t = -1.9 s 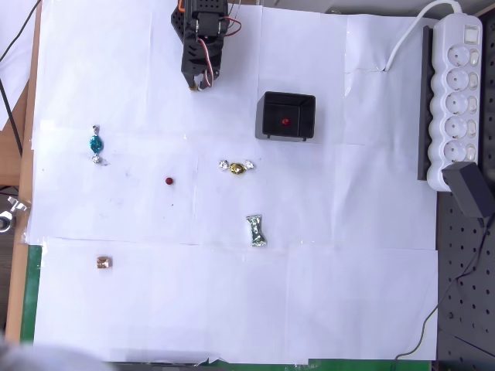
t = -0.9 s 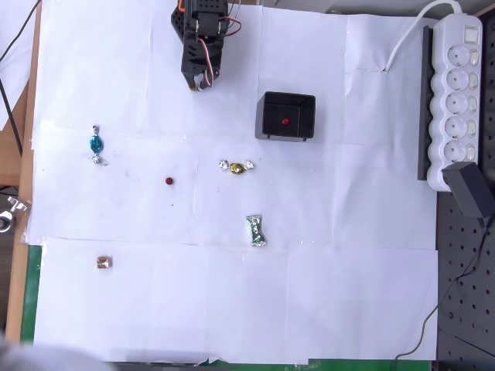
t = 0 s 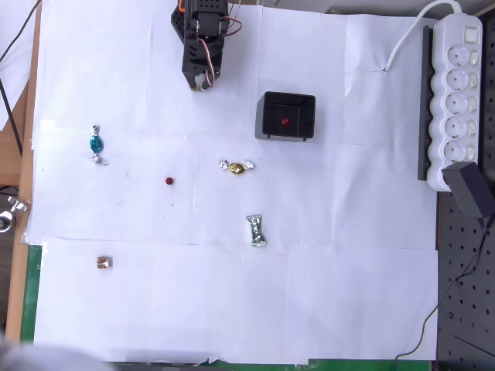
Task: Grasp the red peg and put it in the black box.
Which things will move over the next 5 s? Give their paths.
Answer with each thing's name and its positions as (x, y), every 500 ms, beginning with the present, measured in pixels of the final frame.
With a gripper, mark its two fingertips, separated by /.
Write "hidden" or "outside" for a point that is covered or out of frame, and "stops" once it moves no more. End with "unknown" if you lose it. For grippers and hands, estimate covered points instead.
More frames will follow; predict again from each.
black robot gripper: (194, 90)/(201, 90) (190, 95)/(196, 95) (181, 119)/(187, 119) (178, 126)/(184, 126) (175, 132)/(181, 132) (172, 144)/(180, 145) (167, 159)/(180, 161) (164, 170)/(184, 173) (162, 174)/(193, 176) (160, 177)/(201, 179) (159, 180)/(204, 181)

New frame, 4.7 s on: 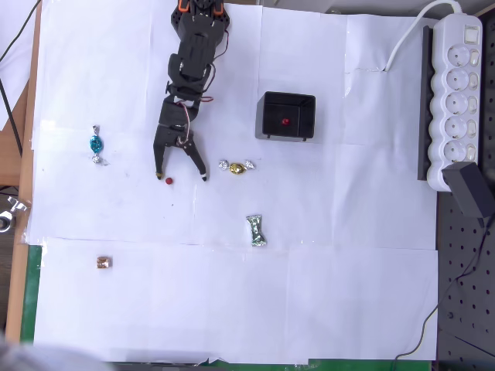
red peg: (169, 181) (169, 181) (169, 181) (169, 181) (168, 181) (164, 182) (163, 189) (171, 184) (209, 162) (255, 139) (296, 117)
black robot gripper: (159, 179)/(205, 180) (159, 180)/(204, 182) (159, 182)/(202, 184) (159, 182)/(189, 186) (159, 183)/(175, 186) (159, 183)/(169, 185) (158, 189)/(168, 192) (166, 182)/(177, 185) (204, 162)/(214, 162) (250, 138)/(260, 137) (290, 116)/(302, 116)

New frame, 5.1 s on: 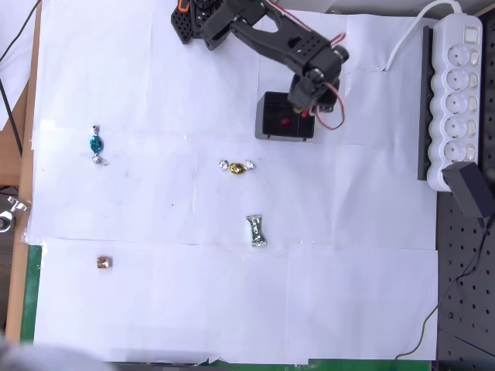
red peg: (305, 113) (293, 117) (287, 121) (282, 124) (278, 127) stops
black robot gripper: (299, 111)/(310, 111) (287, 115)/(299, 116) (283, 116)/(309, 120) (281, 117)/(326, 124) (280, 118)/(334, 127) (280, 118)/(311, 126) (271, 121)/(289, 125) (226, 127)/(240, 130) (179, 120)/(192, 123) (185, 100)/(195, 101) (192, 92)/(198, 93)

